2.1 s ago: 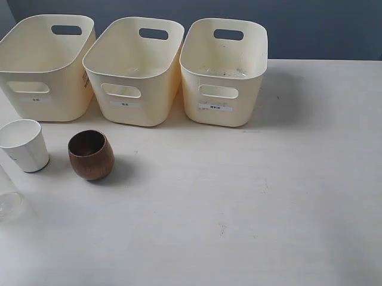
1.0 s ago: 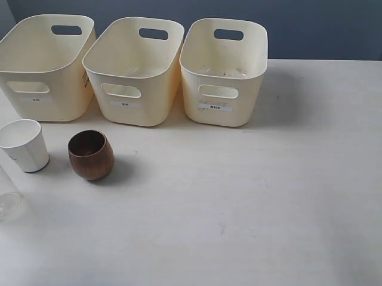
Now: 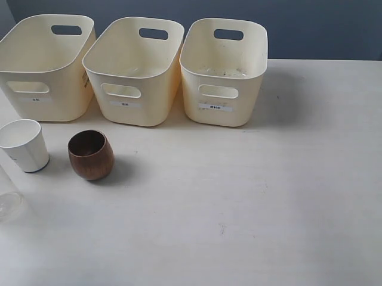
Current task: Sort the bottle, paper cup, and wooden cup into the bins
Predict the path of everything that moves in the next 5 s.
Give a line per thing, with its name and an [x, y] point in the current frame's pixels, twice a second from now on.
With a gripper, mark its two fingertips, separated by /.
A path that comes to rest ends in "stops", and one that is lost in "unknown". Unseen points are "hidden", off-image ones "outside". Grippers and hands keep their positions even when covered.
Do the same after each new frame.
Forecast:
brown wooden cup: [91, 155] [91, 155] [91, 155] [91, 155] [91, 155] [91, 155] [91, 155] [92, 154] [91, 148] [87, 141] hidden
robot's right gripper: outside outside [134, 44]/[134, 44] [68, 115]/[84, 89] [63, 159]/[77, 128] [64, 169]/[77, 141] [72, 171]/[85, 144] [71, 171]/[81, 150] [82, 176]/[86, 168] [63, 138]/[67, 131] [26, 8]/[32, 1]

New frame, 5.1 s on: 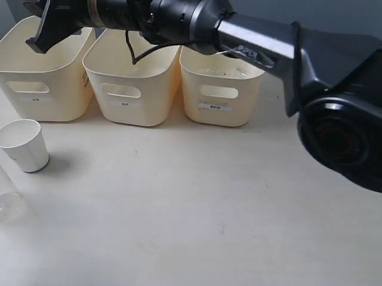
brown wooden cup: hidden [47, 35] hidden hidden hidden hidden [76, 55] stops
robot's left gripper: [48, 107]/[48, 107] [48, 107]/[48, 107] [48, 107]/[48, 107] [48, 107]/[48, 107] [48, 107]/[48, 107] [48, 107]/[48, 107] [48, 107]/[48, 107] [48, 107]/[48, 107] [48, 107]/[48, 107] [48, 107]/[48, 107] [39, 103]/[39, 103]
robot's right gripper: [28, 5]/outside [37, 48]/[42, 42] [40, 58]/[49, 46] [23, 23]/[35, 9] outside [41, 91]/[41, 91] [24, 142]/[24, 142] [30, 136]/[30, 136] [11, 151]/[19, 133] outside outside

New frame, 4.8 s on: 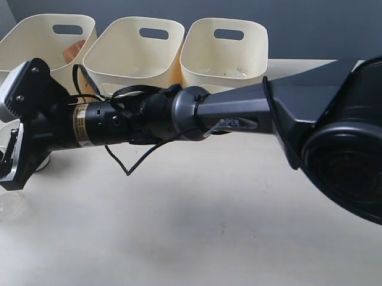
clear plastic bottle with white cap: [4, 191] [4, 191] [4, 191] [4, 191] hidden hidden [114, 19] [181, 17] [237, 31] [233, 59] [229, 66]
robot's left gripper: [42, 105]/[42, 105] [33, 101]/[34, 101] [25, 96]/[25, 96] [20, 94]/[20, 94] stops
robot's right gripper: outside outside outside outside outside outside outside outside [233, 7]/outside [227, 39]/[245, 31] [223, 45]/[240, 37]

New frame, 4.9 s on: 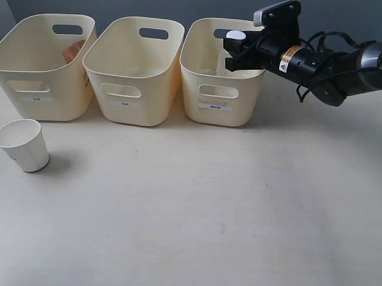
clear plastic bottle with white cap: [231, 64] [221, 73] hidden hidden hidden hidden [225, 70] stops
white paper cup: [25, 145] [25, 145] [25, 145] [25, 145] [25, 145] [25, 145] [25, 145] [25, 145] [25, 145] [26, 143] [16, 122]
robot's right gripper: [225, 44]/[243, 36] [211, 54]/[229, 42] [183, 4]/outside [70, 82]/[73, 43] [32, 139]/[29, 105] [20, 149]/[17, 116] [19, 156]/[16, 127] [23, 157]/[19, 128] [26, 159]/[22, 131] [24, 156]/[20, 131] [20, 140]/[20, 139]

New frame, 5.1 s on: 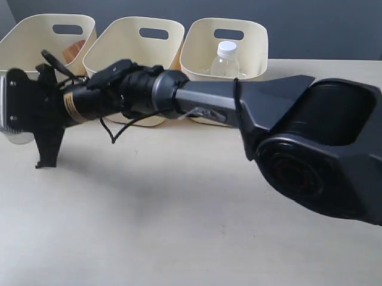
white paper cup: [13, 117] [65, 76] [117, 35] [136, 59] [121, 80] stops
robot's right gripper: [7, 126]/[7, 124] outside outside [130, 52]/[131, 52] [122, 60]/[136, 52] outside outside outside outside outside outside

